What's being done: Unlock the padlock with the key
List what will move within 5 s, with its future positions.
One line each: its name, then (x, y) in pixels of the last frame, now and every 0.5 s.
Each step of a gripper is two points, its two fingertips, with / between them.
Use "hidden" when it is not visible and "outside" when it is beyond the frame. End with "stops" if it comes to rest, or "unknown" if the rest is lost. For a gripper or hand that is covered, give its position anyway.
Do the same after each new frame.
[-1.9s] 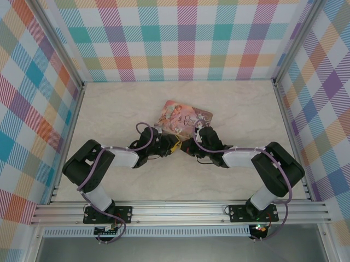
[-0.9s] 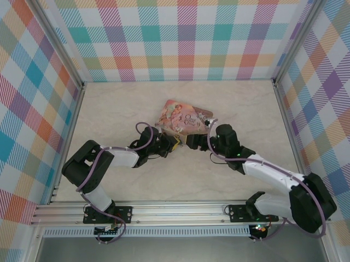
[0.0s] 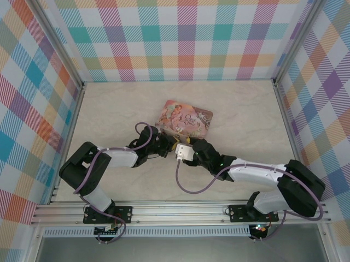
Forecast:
pink illustrated tin box: (184, 122) (184, 122) (184, 122) (184, 122) (184, 122) (184, 122) (184, 121) (183, 121) (181, 120) (179, 118) (177, 117)
robot's left gripper: (178, 142)/(178, 142) (178, 142)/(178, 142) (178, 142)/(178, 142) (178, 142)/(178, 142) (177, 142)/(178, 141) (177, 141)/(177, 141) (177, 141)/(177, 141) (175, 143)/(175, 142) (175, 143)/(176, 143) (174, 143)/(180, 140) (154, 132)/(164, 127)
robot's right gripper: (184, 153)/(188, 141) (183, 149)/(185, 141) (182, 149)/(184, 144) (180, 146)/(181, 143) (180, 145)/(181, 144) (181, 143)/(181, 143) (179, 144)/(179, 144) (183, 140)/(191, 136) (196, 134)/(208, 133) (197, 128)/(211, 130) (188, 113)/(200, 116)

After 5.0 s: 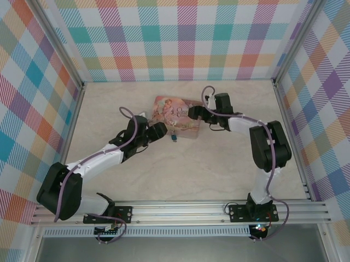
small blue padlock: (174, 137) (172, 134) (172, 133) (172, 133) (174, 133) (174, 133) (174, 133) (175, 132) (178, 132) (183, 132) (186, 132)
small metal key: (175, 141) (173, 139) (173, 138) (172, 138) (173, 138) (172, 138) (172, 137) (171, 136) (174, 136) (180, 136) (183, 136)
robot's left gripper: (154, 132)/(164, 127) (136, 131)/(147, 122) (140, 124)/(150, 113) (146, 123)/(155, 112) (151, 123)/(159, 113) (151, 123)/(160, 113) (151, 123)/(160, 113) (151, 123)/(159, 113) (152, 125)/(161, 116) (151, 126)/(160, 118) (167, 108)/(179, 103)
robot's right gripper: (188, 113)/(200, 116) (189, 106)/(202, 107) (177, 138)/(187, 136) (174, 137)/(183, 135) (174, 135)/(182, 134) (174, 134)/(181, 134) (173, 133)/(178, 133) (174, 133)/(175, 133) (178, 133)/(179, 133) (186, 133)/(186, 133) (188, 133)/(189, 134)

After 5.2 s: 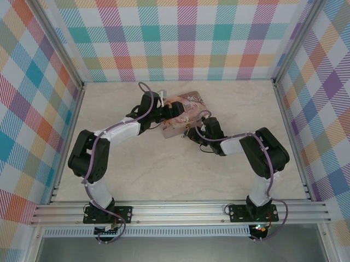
robot's right gripper: (189, 133)/(190, 133) (191, 132)/(191, 132) (195, 128)/(196, 128) (198, 123)/(201, 126) (191, 129)/(199, 131) (187, 124)/(195, 125) (185, 125)/(191, 125) (186, 130)/(191, 130) (189, 131)/(190, 131) (191, 129)/(195, 129) (191, 129)/(195, 129)

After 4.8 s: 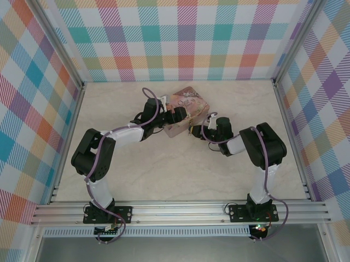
pink illustrated tin box: (183, 112) (183, 112) (183, 112) (182, 112) (182, 111) (181, 111) (180, 111) (179, 112) stops
small blue padlock: (190, 128) (190, 128) (190, 127) (190, 126) (194, 125) (200, 123) (205, 121) (204, 134) (197, 156) (196, 163) (196, 163)
small metal key: (189, 134) (189, 133) (189, 133) (188, 131) (192, 130) (197, 128) (203, 126) (202, 139) (196, 161) (195, 168) (195, 168)
robot's left gripper: (174, 116)/(186, 113) (174, 116)/(186, 113) (174, 116)/(186, 113) (174, 117)/(185, 114) (175, 117)/(186, 114) (176, 117)/(187, 114) (176, 117)/(188, 114) (160, 120)/(174, 115) (137, 124)/(152, 118) (129, 130)/(145, 123) (107, 133)/(126, 125)
robot's right gripper: (191, 128)/(196, 129) (190, 128)/(193, 129) (190, 128)/(191, 128) (192, 127)/(192, 127) (192, 124)/(193, 125) (194, 121)/(194, 121) (209, 117)/(209, 118) (203, 127)/(203, 127) (196, 160)/(196, 160) (200, 156)/(207, 159) (224, 132)/(242, 134)

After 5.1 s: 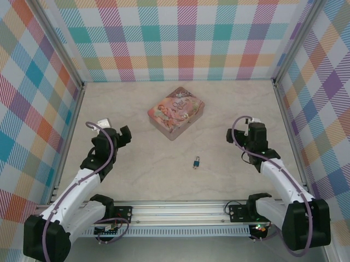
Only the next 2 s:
robot's left gripper: (103, 135)/(122, 128) (100, 138)/(120, 133) (104, 139)/(123, 135) (110, 132)/(129, 131) (111, 128)/(129, 127)
robot's right gripper: (231, 131)/(250, 135) (235, 132)/(254, 133) (230, 125)/(248, 125) stops

